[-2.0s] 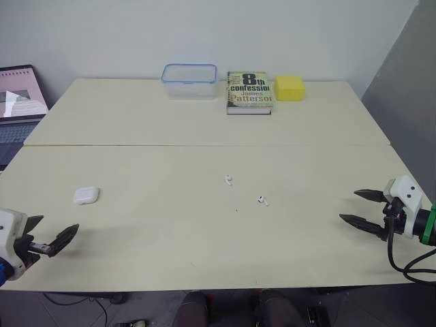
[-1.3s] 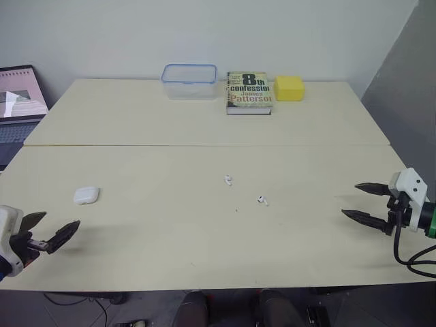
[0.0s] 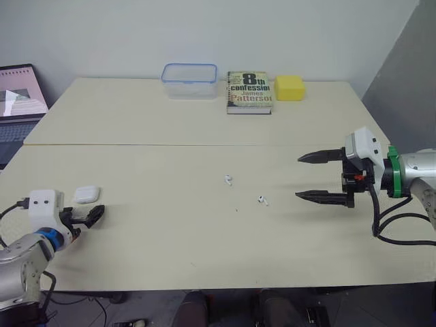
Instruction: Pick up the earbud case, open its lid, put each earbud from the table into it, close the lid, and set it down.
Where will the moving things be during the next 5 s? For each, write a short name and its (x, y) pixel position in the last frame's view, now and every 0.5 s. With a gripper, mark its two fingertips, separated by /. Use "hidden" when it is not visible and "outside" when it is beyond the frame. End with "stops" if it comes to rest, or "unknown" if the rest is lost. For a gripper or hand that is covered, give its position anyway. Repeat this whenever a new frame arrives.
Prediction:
white earbud case: (87, 196) (89, 194) (150, 197) (210, 200) (238, 204) (239, 204) (238, 202) (249, 206) (259, 211) stops
left gripper: (73, 208)/(104, 205) (76, 197)/(108, 194) (141, 193)/(163, 202) (206, 189)/(218, 211) (240, 191)/(243, 219) (240, 190)/(243, 219) (240, 188)/(245, 217) (241, 189)/(247, 220) (242, 191)/(250, 223) (251, 193)/(258, 224) (253, 201)/(259, 216)
right gripper: (298, 160)/(295, 193) (272, 159)/(271, 194) (274, 170)/(270, 199) (276, 181)/(268, 203) (247, 206)/(239, 215) (240, 206)/(233, 215) (240, 205)/(234, 211) (251, 204)/(247, 215) (263, 203)/(260, 219) stops

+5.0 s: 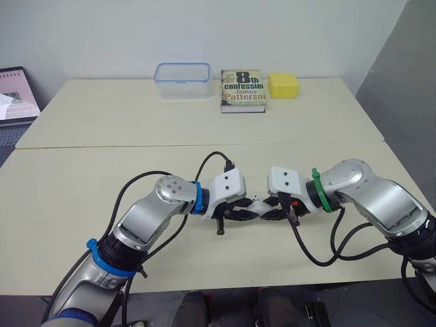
white earbud case: (258, 210) (254, 208) (248, 202) (250, 205) (237, 197) (202, 172) (172, 164) (163, 162) (165, 164) (170, 165) (171, 167)
white earbud: hidden hidden (223, 179) (223, 179) (224, 179) (226, 180) (226, 180) (226, 180) (227, 180) (227, 180) (234, 189)
left gripper: (253, 201)/(259, 216) (248, 201)/(253, 214) (243, 199)/(249, 209) (245, 202)/(251, 214) (232, 196)/(239, 206) (198, 175)/(208, 180) (169, 168)/(180, 171) (160, 167)/(172, 169) (162, 169)/(175, 171) (166, 170)/(178, 172) (168, 171)/(180, 174)
right gripper: (262, 202)/(260, 218) (261, 190)/(263, 217) (261, 173)/(262, 208) (254, 170)/(254, 203) (267, 162)/(263, 194) (293, 158)/(284, 190) (333, 175)/(319, 206) (340, 185)/(328, 217) (289, 180)/(276, 205) (238, 176)/(222, 187) (239, 183)/(226, 192)

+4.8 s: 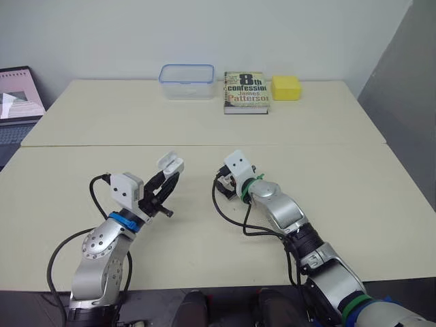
white earbud case: (171, 166) (172, 169) (173, 172) (175, 176) (177, 178) (179, 179) (181, 179) (181, 179) (187, 179) (206, 170) (212, 169)
white earbud: (226, 180) (245, 203) (268, 223) (305, 237) (320, 242) (322, 243) (323, 244) (323, 243) (309, 221) (225, 157) (209, 151)
left gripper: (168, 170)/(179, 172) (168, 172)/(180, 175) (169, 175)/(182, 179) (172, 180)/(183, 183) (173, 182)/(185, 185) (175, 182)/(187, 186) (176, 183)/(188, 187) (176, 183)/(189, 187) (182, 183)/(194, 186) (201, 174)/(212, 179) (207, 171)/(219, 177)
right gripper: (234, 173)/(217, 183) (247, 197)/(239, 206) (264, 219)/(264, 228) (298, 233)/(301, 242) (314, 237)/(318, 249) (318, 234)/(321, 252) (322, 231)/(324, 254) (320, 238)/(320, 246) (305, 216)/(305, 225) (225, 151)/(221, 159) (210, 146)/(204, 151)

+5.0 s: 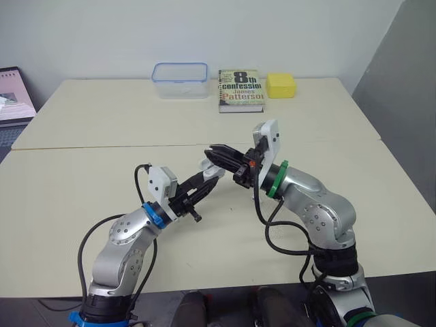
white earbud case: (212, 169) (211, 167) (211, 166) (211, 166) (210, 166) (209, 166) (206, 167) (204, 168) (203, 168) (203, 172) (203, 176)
white earbud: (209, 151) (204, 161) (205, 161) (207, 165) (208, 168) (207, 168) (204, 170) (202, 171) (201, 171) (201, 175) (201, 179)
white earbud: (257, 198) hidden hidden hidden hidden (257, 198) (257, 198) (257, 198) (259, 201) (294, 224) (320, 240)
left gripper: (207, 171)/(219, 177) (206, 170)/(217, 176) (205, 169)/(217, 175) (205, 169)/(217, 175) (205, 170)/(217, 175) (204, 169)/(216, 174) (201, 170)/(213, 175) (198, 171)/(210, 176) (198, 172)/(209, 177) (198, 175)/(210, 180) (198, 180)/(209, 184)
right gripper: (210, 146)/(204, 151) (204, 157)/(199, 162) (205, 155)/(200, 161) (212, 159)/(201, 171) (234, 167)/(221, 186) (295, 186)/(287, 213) (280, 185)/(268, 209) (265, 184)/(249, 205) (259, 194)/(251, 205) (288, 221)/(288, 229) (307, 228)/(313, 246)

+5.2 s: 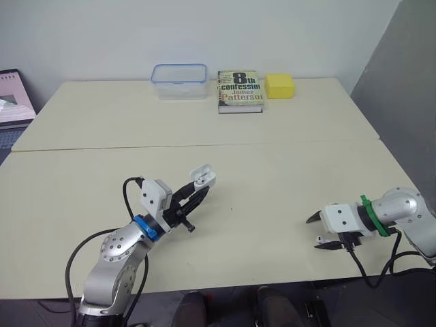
white earbud case: (203, 177) (206, 179) (208, 180) (207, 180) (211, 174) (216, 172) (215, 172) (215, 172) (221, 174) (244, 182) (256, 199)
white earbud: (201, 181) (203, 182) (205, 183) (205, 183) (209, 177) (213, 176) (213, 175) (213, 175) (218, 177) (241, 184) (251, 201)
white earbud: (322, 240) (322, 240) (321, 239) (313, 234) (252, 170) (220, 156) (218, 162) (221, 167) (226, 172) (251, 182) (263, 200)
left gripper: (198, 181)/(209, 186) (200, 183)/(212, 187) (202, 184)/(214, 189) (202, 184)/(214, 188) (206, 178)/(218, 183) (211, 177)/(222, 181) (211, 176)/(222, 181) (210, 176)/(222, 181) (215, 177)/(226, 183) (238, 184)/(248, 193) (247, 198)/(257, 211)
right gripper: (306, 222)/(314, 247) (313, 225)/(317, 247) (318, 228)/(319, 245) (311, 229)/(312, 239) (251, 165)/(247, 174) (219, 149)/(214, 158) (218, 155)/(213, 164) (222, 158)/(217, 171) (238, 154)/(227, 184) (277, 159)/(266, 186) (270, 177)/(265, 187)

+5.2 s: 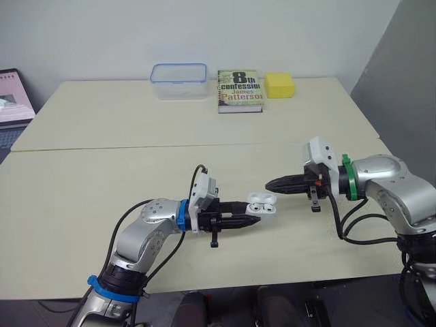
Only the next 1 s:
white earbud case: (261, 205) (260, 209) (242, 205)
left gripper: (251, 204)/(261, 219) (251, 204)/(260, 219) (238, 204)/(243, 210)
right gripper: (267, 184)/(265, 187) (264, 209)/(262, 213) (265, 194)/(264, 198)

